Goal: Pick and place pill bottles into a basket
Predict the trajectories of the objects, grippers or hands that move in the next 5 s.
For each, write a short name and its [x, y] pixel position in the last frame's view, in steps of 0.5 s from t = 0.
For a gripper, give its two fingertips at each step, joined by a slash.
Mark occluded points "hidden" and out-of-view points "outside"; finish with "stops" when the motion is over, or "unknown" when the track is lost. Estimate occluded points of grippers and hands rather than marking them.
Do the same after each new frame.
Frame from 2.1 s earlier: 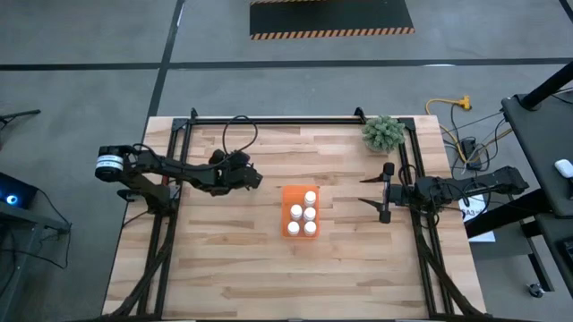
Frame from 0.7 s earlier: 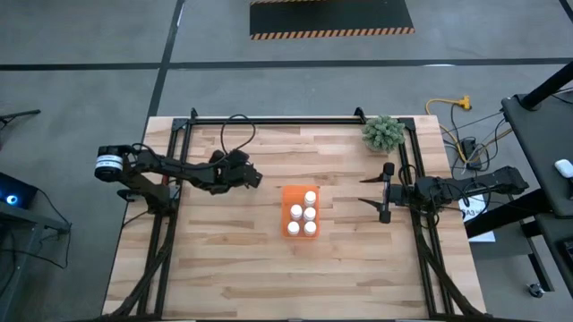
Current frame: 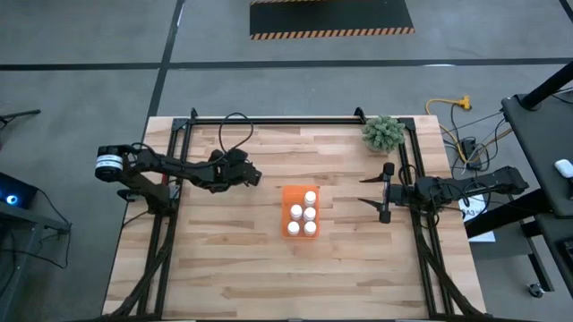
white pill bottle: hidden hidden hidden hidden hidden hidden hidden hidden [254, 169] [268, 176] [276, 182]
robot's left gripper: [240, 156]/[252, 162] [240, 156]/[252, 163] [240, 157]/[252, 163] [240, 157]/[252, 163] [240, 157]/[251, 163] [238, 157]/[249, 164] [241, 158]/[247, 162] [244, 159]/[251, 164] [256, 162]/[261, 168] [277, 171]/[280, 178] [282, 176]/[284, 183]

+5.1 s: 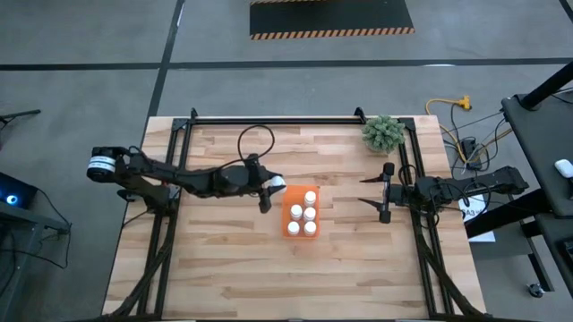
white pill bottle: [277, 183] [279, 187] [287, 190] [293, 192] stops
robot's left gripper: [283, 177]/[285, 185] [285, 180]/[287, 188] [292, 184]/[294, 192] [299, 188]/[301, 196] stops

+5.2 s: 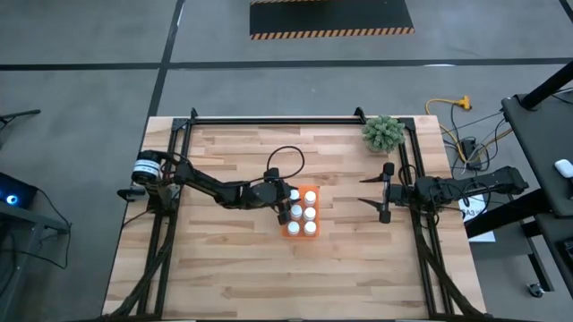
robot's left gripper: [298, 190]/[301, 198] [298, 190]/[301, 199] [298, 190]/[301, 199] [298, 189]/[301, 199] [299, 184]/[302, 200] [281, 217]/[267, 234] [276, 220]/[264, 234] [270, 226]/[268, 229] [276, 220]/[263, 234] [275, 221]/[264, 233] [275, 207]/[269, 215]

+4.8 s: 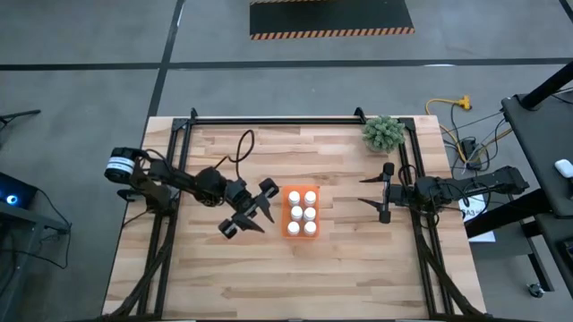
robot's left gripper: [274, 221]/[267, 229] [262, 190]/[258, 199] [258, 191]/[256, 199] [244, 193]/[242, 201] [241, 193]/[239, 201] [237, 189]/[235, 197] [229, 190]/[228, 198] stops

